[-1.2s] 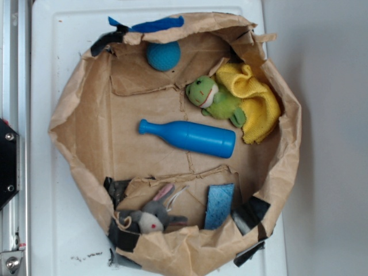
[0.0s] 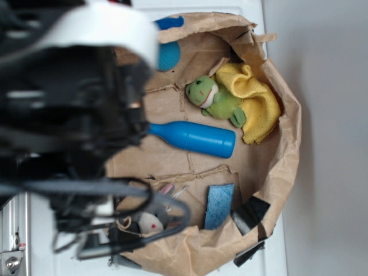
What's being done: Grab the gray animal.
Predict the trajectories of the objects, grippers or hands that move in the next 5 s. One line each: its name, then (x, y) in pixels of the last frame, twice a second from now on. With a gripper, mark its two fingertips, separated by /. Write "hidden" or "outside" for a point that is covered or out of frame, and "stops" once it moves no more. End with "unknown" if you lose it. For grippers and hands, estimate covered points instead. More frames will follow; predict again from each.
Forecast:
robot's right gripper: (98, 113)/(106, 198) (110, 129)/(114, 200) (115, 137)/(112, 205) (139, 130)/(142, 195) (171, 110)/(188, 166) (154, 141)/(165, 194) (140, 163)/(144, 222) (140, 163)/(145, 222) (143, 170)/(149, 229) (148, 175)/(162, 232) (149, 153)/(168, 205)

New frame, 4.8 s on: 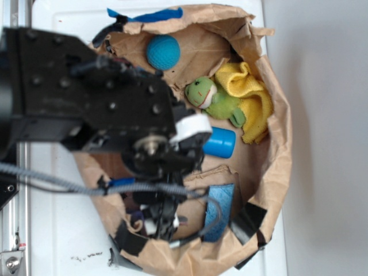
gray plush bunny: (149, 219) (149, 219) (149, 219) (149, 219) hidden hidden hidden hidden (151, 187) (148, 166) (154, 148)
robot's right gripper: (148, 163)/(164, 217) (148, 163)/(167, 213) (141, 202)/(158, 255) (144, 222)/(161, 274) (145, 230)/outside (143, 235)/outside (144, 243)/outside (147, 245)/outside (161, 182)/(178, 217) (160, 167)/(173, 210) (178, 160)/(176, 208)

